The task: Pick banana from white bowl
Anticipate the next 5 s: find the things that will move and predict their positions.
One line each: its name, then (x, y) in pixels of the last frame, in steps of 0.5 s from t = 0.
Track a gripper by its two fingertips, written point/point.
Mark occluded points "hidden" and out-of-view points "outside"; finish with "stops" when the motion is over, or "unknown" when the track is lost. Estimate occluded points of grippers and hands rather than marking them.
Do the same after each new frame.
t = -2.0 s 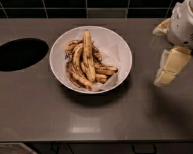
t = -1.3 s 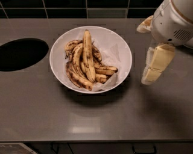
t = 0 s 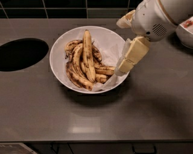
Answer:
robot gripper: (118, 74)/(117, 24) (110, 74)/(114, 29) (104, 73)/(111, 30) (100, 72)/(112, 33) (94, 71)/(115, 37) (89, 70)/(112, 38) (85, 70)/(108, 40) (81, 71)/(106, 42) (79, 70)/(104, 44) (77, 70)/(102, 45) (74, 69)/(99, 46)

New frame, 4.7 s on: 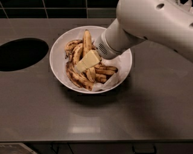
long spotted yellow banana: (88, 56) (88, 56) (88, 56) (88, 56) (88, 56) (89, 56) (90, 57) (91, 56) (93, 55) (94, 52) (94, 45)
robot gripper: (77, 70)/(101, 45) (74, 69)/(99, 46) (71, 69)/(97, 48) (73, 69)/(95, 51) (82, 65)/(92, 57) (83, 65)/(93, 58) (84, 65)/(93, 58) (85, 64)/(95, 57) (87, 63)/(97, 56) (87, 61)/(98, 54) (85, 56)/(97, 49)

